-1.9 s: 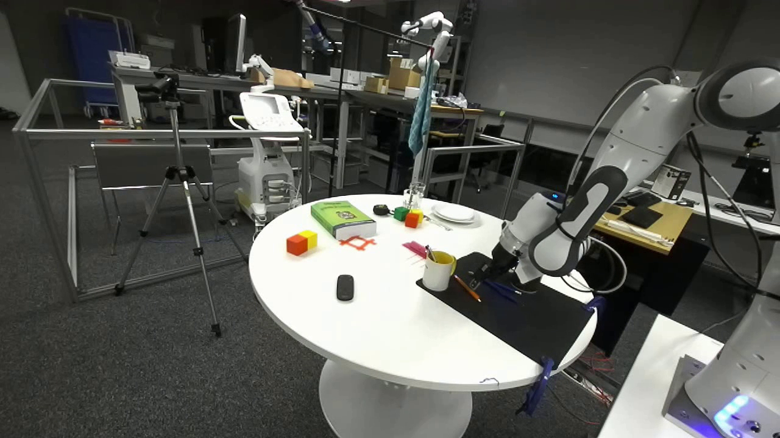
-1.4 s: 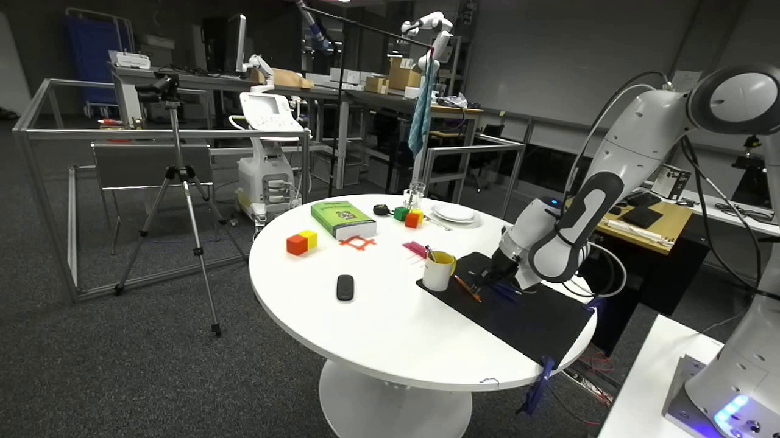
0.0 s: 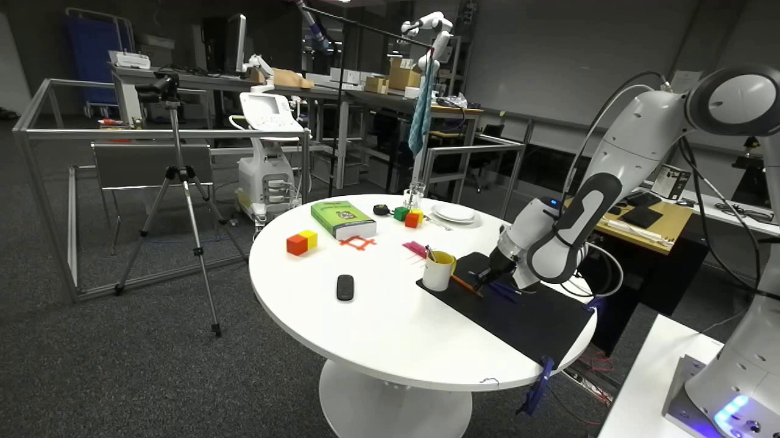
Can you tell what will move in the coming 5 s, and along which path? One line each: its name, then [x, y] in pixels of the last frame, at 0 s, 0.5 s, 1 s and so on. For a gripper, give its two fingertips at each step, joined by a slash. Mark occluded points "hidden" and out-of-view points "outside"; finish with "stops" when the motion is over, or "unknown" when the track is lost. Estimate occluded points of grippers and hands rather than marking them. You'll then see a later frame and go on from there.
orange pencil: [468, 287] [467, 287] [468, 286] [466, 288] [464, 273] [463, 255] [458, 236] [456, 227] [455, 221] [451, 225] [447, 233]
gripper: [477, 289]/[474, 290] [479, 289]/[473, 292] [477, 290]/[475, 290] [475, 291]/[473, 291] [475, 275]/[473, 275] [475, 257]/[474, 257] [471, 241]/[469, 241] [469, 214]/[467, 214] [469, 213]/[467, 213] [460, 222]/[458, 222] [458, 229]/[456, 229]

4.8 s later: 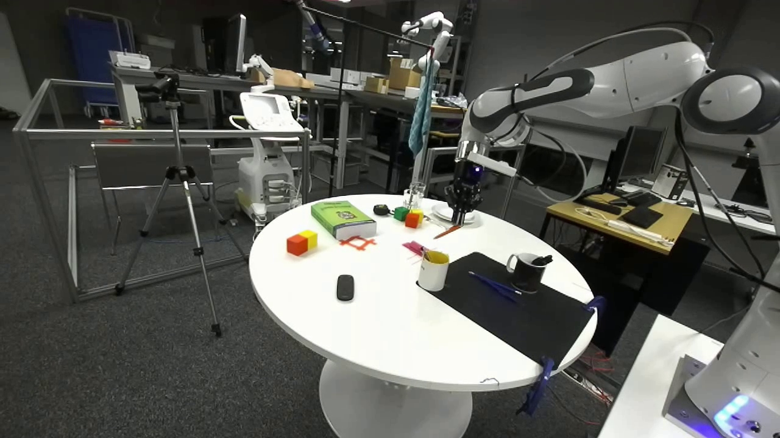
orange pencil: [447, 231] [447, 235] [448, 238] [450, 244] [451, 248] [451, 252] [450, 254] [441, 264] stops
gripper: [458, 227]/[456, 226] [457, 231]/[455, 230] [456, 231]/[454, 231] [458, 235]/[456, 234] [461, 238]/[459, 238] [460, 243]/[457, 243] [458, 245]/[456, 245] [465, 245]/[449, 242] [470, 239]/[444, 233] [476, 225]/[454, 220] [491, 225]/[475, 223]

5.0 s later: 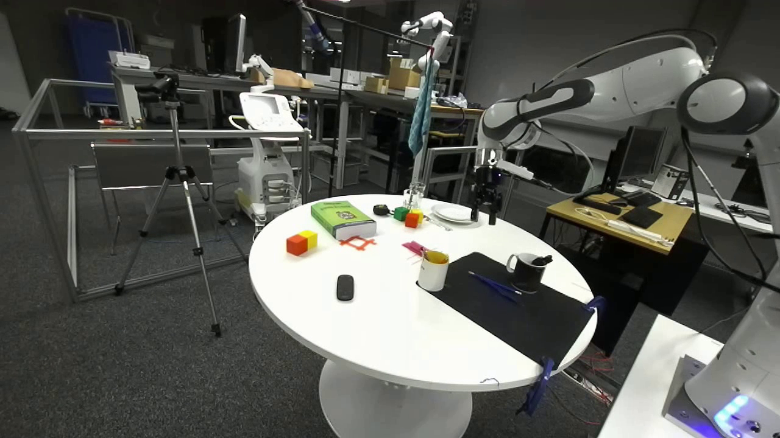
gripper: [491, 225]/[475, 223] [510, 235]/[495, 235] [528, 251]/[513, 253] [525, 259]/[510, 263] [524, 261]/[509, 265] [524, 263]/[509, 267] [520, 266]/[505, 270] [519, 272]/[503, 277] [515, 273]/[500, 278] [512, 278]/[497, 284] [508, 289]/[493, 295]

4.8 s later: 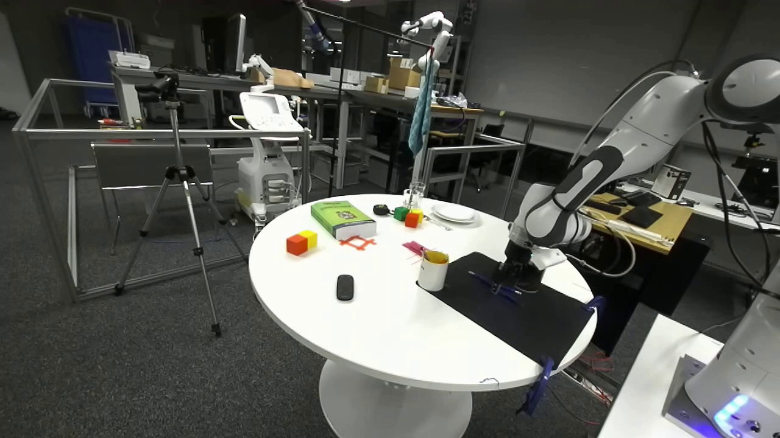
dark blue pen: [498, 290] [497, 291] [495, 292] [490, 292] [483, 287] [475, 284] [465, 279] [456, 270] [447, 261] [438, 249] [429, 227]
gripper: [509, 286]/[494, 292] [507, 292]/[492, 298] [502, 295]/[493, 299] [495, 296]/[493, 297] [489, 290]/[487, 291] [480, 288]/[478, 289] [469, 285]/[468, 287] [460, 279]/[459, 281] [454, 273]/[452, 274] [443, 257]/[442, 258] [431, 234]/[429, 235]

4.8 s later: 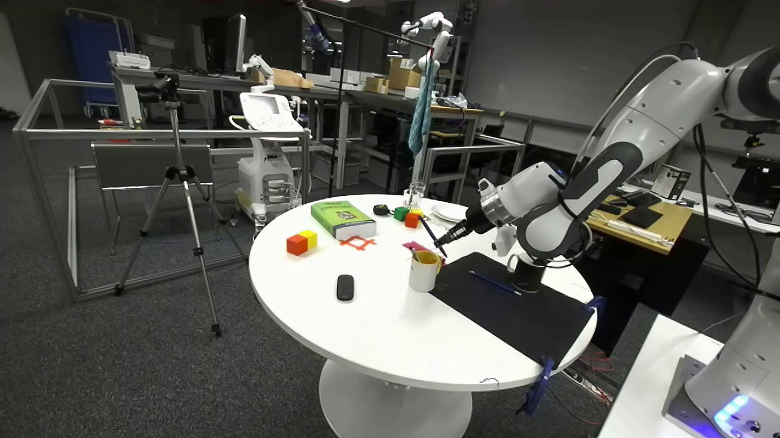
dark blue pen: [434, 237] [422, 213] [422, 213] [429, 235] [430, 241] [427, 240] [420, 237] [420, 240] [420, 249] [419, 257] [422, 265]
gripper: [436, 243]/[435, 245] [423, 218]/[422, 219] [424, 221]/[423, 222] [431, 241]/[430, 243] [431, 245]/[430, 247] [427, 241]/[426, 242] [423, 243]/[422, 244] [423, 244]/[422, 246] [423, 253]/[422, 254] [425, 253]/[420, 258] [428, 247]/[418, 257]

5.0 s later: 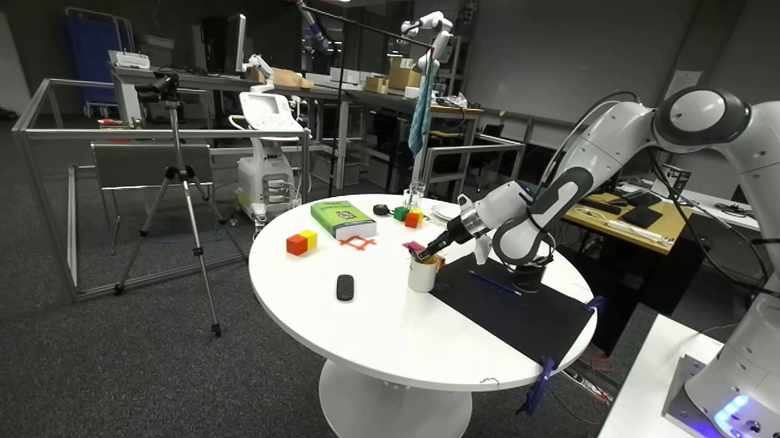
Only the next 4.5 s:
gripper: [428, 247]/[418, 257] [427, 247]/[417, 256] [420, 240]/[410, 248] [422, 226]/[410, 232] [437, 223]/[423, 228] [470, 220]/[455, 225] [495, 235]/[479, 248] [495, 242]/[482, 256] [491, 231]/[479, 239] [493, 211]/[481, 215]

